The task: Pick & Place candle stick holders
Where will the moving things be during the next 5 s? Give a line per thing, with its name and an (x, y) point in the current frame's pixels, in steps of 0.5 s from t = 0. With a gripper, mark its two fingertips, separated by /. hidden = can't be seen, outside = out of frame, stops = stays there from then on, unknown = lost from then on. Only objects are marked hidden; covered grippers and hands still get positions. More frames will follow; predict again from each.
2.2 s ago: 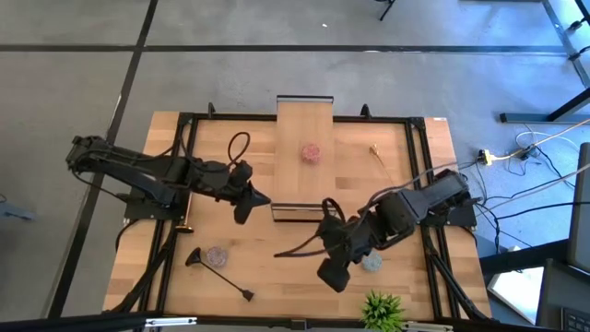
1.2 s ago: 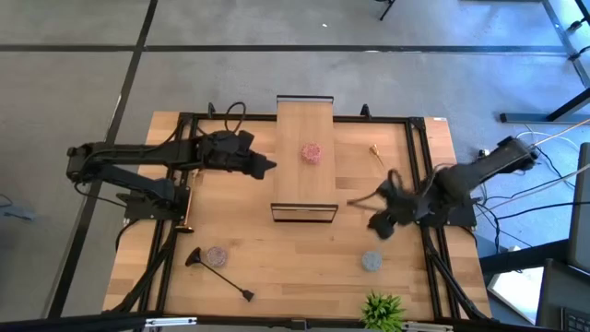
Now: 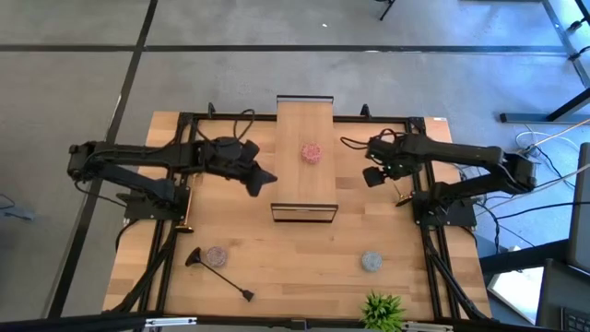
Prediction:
gold candlestick holder: (391, 177) (391, 177) (391, 177) (390, 177) (385, 178) (383, 181) (376, 181) (366, 180) (358, 179) (363, 180) (368, 182)
robot's left gripper: (277, 180)/(277, 180) (276, 196)/(276, 196) stops
robot's right gripper: (378, 180)/(392, 176) (380, 179)/(395, 175) (381, 183)/(394, 180) (383, 182)/(392, 180) (385, 182)/(386, 181) (384, 185)/(384, 185) (380, 171)/(380, 171) (365, 177)/(374, 176) (353, 183)/(365, 182) (352, 189)/(363, 188) (366, 193)/(371, 192)

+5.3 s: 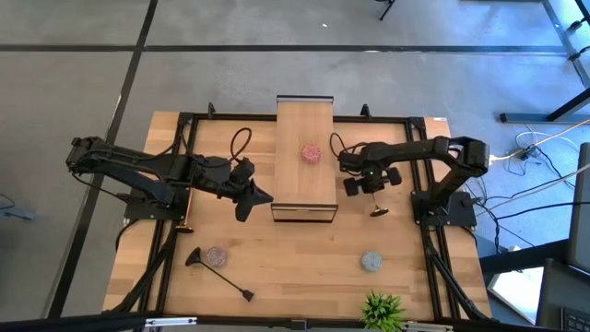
gold candlestick holder: (371, 183) (361, 151) (351, 119) (339, 104) (323, 114) (320, 112) (320, 109) (316, 110) (313, 110) (307, 104) (295, 93)
robot's left gripper: (273, 200)/(273, 200) (273, 200)/(273, 200) (275, 182)/(275, 182) (274, 109)/(274, 109) (304, 112)/(302, 115) (316, 108)/(313, 112) (319, 101)/(315, 107) (322, 101)/(319, 107) (320, 107)/(320, 107) (313, 100)/(313, 100) (298, 79)/(299, 80)
robot's right gripper: (370, 193)/(371, 193) (372, 168)/(373, 168) (351, 108)/(352, 108) (329, 119)/(329, 119) (314, 129)/(314, 129) (313, 120)/(313, 119) (312, 119)/(312, 118) (308, 121)/(308, 120) (306, 122)/(307, 121) (306, 116)/(312, 108) (307, 124)/(312, 114)

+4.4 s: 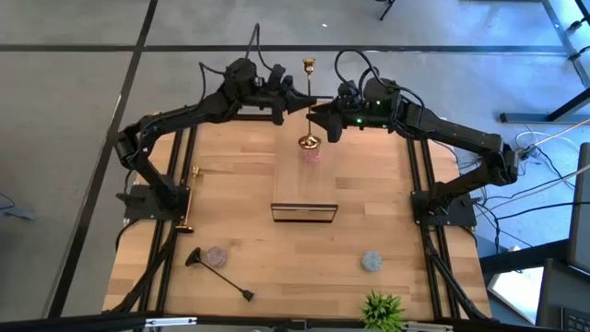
gold candlestick holder: (309, 106) (298, 95) (289, 87) (290, 88) (290, 89) stops
robot's left gripper: (315, 102)/(315, 102) (301, 81)/(302, 82) (292, 81)/(293, 81) (291, 80)/(292, 81) (294, 83)/(294, 83) (294, 83)/(294, 84) (294, 85)/(295, 86) (293, 86)/(296, 88) (295, 85)/(300, 90) (287, 86)/(294, 94) (273, 125)/(278, 131)
robot's right gripper: (306, 116)/(311, 109) (305, 124)/(311, 114) (308, 124)/(313, 113) (308, 122)/(314, 112) (308, 123)/(313, 112) (308, 123)/(313, 113) (308, 123)/(313, 113) (308, 124)/(313, 113) (308, 124)/(313, 113) (308, 126)/(314, 115) (314, 141)/(320, 131)

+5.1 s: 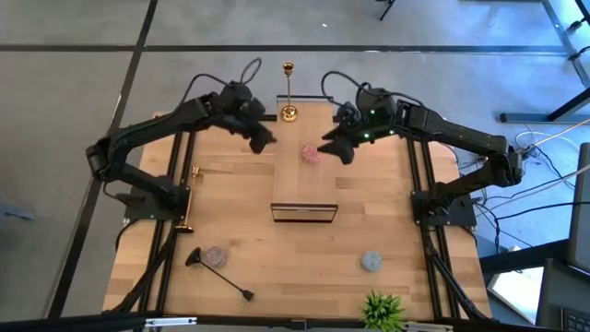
robot's left gripper: (273, 137)/(277, 143) (272, 196)/(271, 205) (262, 230)/(261, 242) (256, 234)/(257, 246) (255, 238)/(256, 249) (255, 238)/(255, 250) (255, 239)/(256, 248) (260, 226)/(262, 236) (265, 216)/(267, 224) stops
robot's right gripper: (317, 150)/(322, 139) (333, 198)/(337, 186) (336, 233)/(343, 221) (360, 253)/(375, 239) (359, 262)/(377, 246) (363, 263)/(381, 248) (360, 266)/(378, 253) (359, 267)/(378, 254) (370, 266)/(388, 253) (366, 270)/(383, 257) (361, 272)/(377, 259)

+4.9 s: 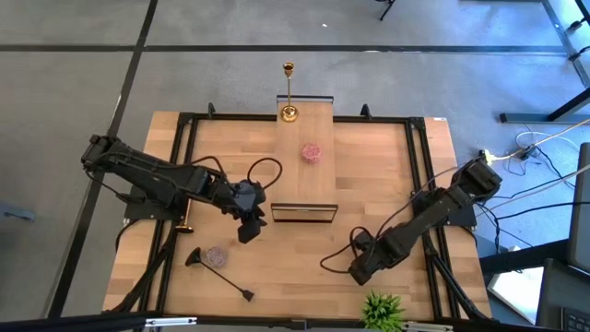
blue glass candle holder: hidden (373, 263) (360, 228) (348, 194) (319, 185) (307, 182) (307, 181) (308, 182) stops
robot's left gripper: (265, 216)/(266, 224) (264, 217)/(266, 225) (261, 224)/(262, 233) (260, 227)/(261, 236) (260, 227)/(261, 236) (259, 230)/(259, 239) stops
robot's right gripper: (361, 273)/(378, 260) (365, 271)/(379, 262) (363, 257)/(378, 246) (336, 198)/(353, 188) (306, 193)/(321, 183) (296, 188)/(312, 177) (297, 186)/(314, 176) (297, 185)/(314, 177) (299, 194)/(316, 185) (294, 193)/(314, 182) (300, 190)/(320, 179)

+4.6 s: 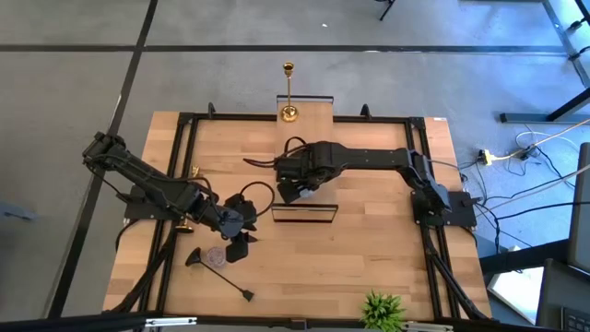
robot's left gripper: (256, 231)/(257, 241) (256, 232)/(256, 242) (255, 232)/(256, 242) (255, 233)/(256, 243) (255, 233)/(256, 243) (256, 232)/(256, 242) (254, 235)/(255, 244) (252, 236)/(252, 246) (250, 237)/(251, 247) (254, 224)/(256, 233) (266, 198)/(270, 203)
robot's right gripper: (295, 191)/(316, 180) (302, 188)/(322, 177) (302, 185)/(321, 175) (302, 183)/(321, 173) (302, 182)/(321, 173) (305, 172)/(325, 162) (309, 178)/(329, 170) (318, 179)/(319, 178) (322, 202)/(322, 202) (338, 238)/(338, 238) (359, 218)/(359, 218)

